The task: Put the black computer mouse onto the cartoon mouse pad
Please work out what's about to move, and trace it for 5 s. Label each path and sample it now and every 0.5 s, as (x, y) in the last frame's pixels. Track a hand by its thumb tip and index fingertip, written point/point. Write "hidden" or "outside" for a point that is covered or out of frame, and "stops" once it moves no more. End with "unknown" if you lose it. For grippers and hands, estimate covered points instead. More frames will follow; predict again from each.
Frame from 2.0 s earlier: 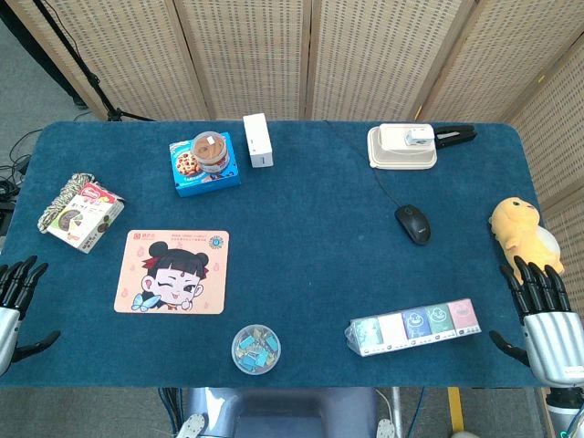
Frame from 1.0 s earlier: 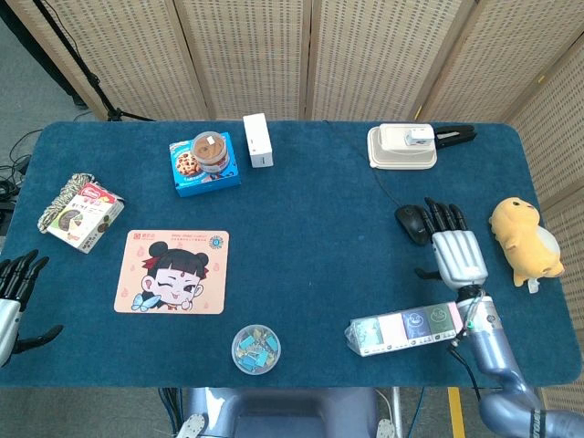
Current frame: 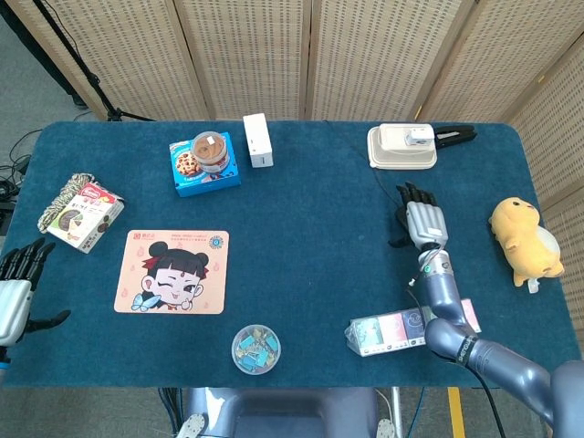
black computer mouse: (412, 224) (412, 224) (412, 224) (413, 224) (392, 229) (344, 242) (303, 257) (294, 264) stops
left robot hand: (69, 312)/(54, 245) (68, 310)/(51, 243) (70, 309)/(54, 242) (70, 310)/(54, 242) (70, 311)/(53, 243) (69, 312)/(52, 244) (66, 314)/(49, 245) (68, 314)/(52, 245) (90, 308)/(85, 241) (148, 288)/(171, 228) (223, 283)/(261, 236)
right robot hand: (390, 243)/(397, 187) (394, 238)/(405, 185) (397, 237)/(408, 187) (399, 234)/(407, 196) (380, 238)/(384, 206) (336, 253)/(334, 221) (297, 268)/(291, 234) (290, 279)/(279, 236) (319, 290)/(308, 229) (407, 302)/(401, 238) (457, 320)/(462, 254)

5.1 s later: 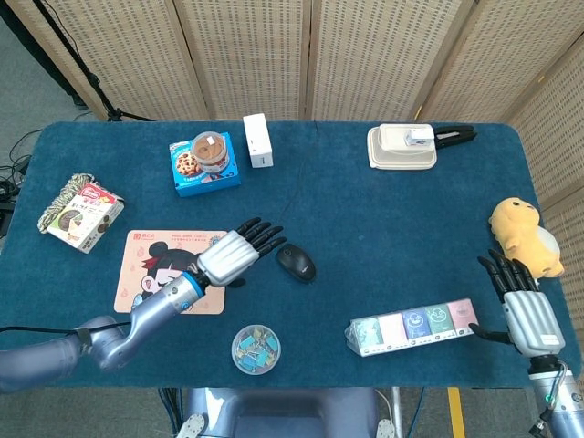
black computer mouse: (296, 262) (296, 262) (296, 262) (296, 263) (277, 261) (227, 263) (185, 278) (169, 289) (168, 279) (171, 270) (171, 268)
left robot hand: (244, 282)/(286, 239) (274, 278)/(315, 242) (284, 276)/(317, 249) (290, 276)/(316, 253) (271, 273)/(297, 251) (219, 274)/(246, 254) (175, 288)/(204, 275) (159, 297)/(187, 291) (158, 288)/(186, 280) (159, 281)/(197, 270) (153, 274)/(197, 247)
right robot hand: (470, 325)/(478, 258) (479, 326)/(493, 252) (481, 324)/(496, 250) (481, 324)/(495, 250) (479, 323)/(492, 252) (477, 322)/(490, 253) (478, 323)/(490, 253) (477, 324)/(489, 254) (475, 321)/(487, 255) (478, 322)/(491, 253) (474, 322)/(487, 255)

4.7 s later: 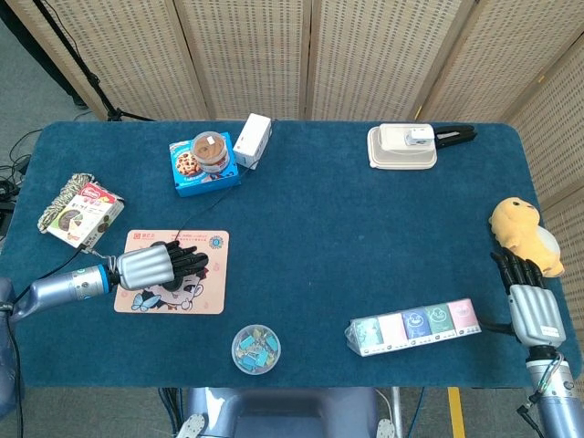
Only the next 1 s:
left robot hand: (158, 282)/(206, 266) (149, 266)/(189, 230) (119, 284)/(121, 229)
right robot hand: (477, 322)/(491, 253) (472, 322)/(483, 256) (461, 329)/(466, 262)

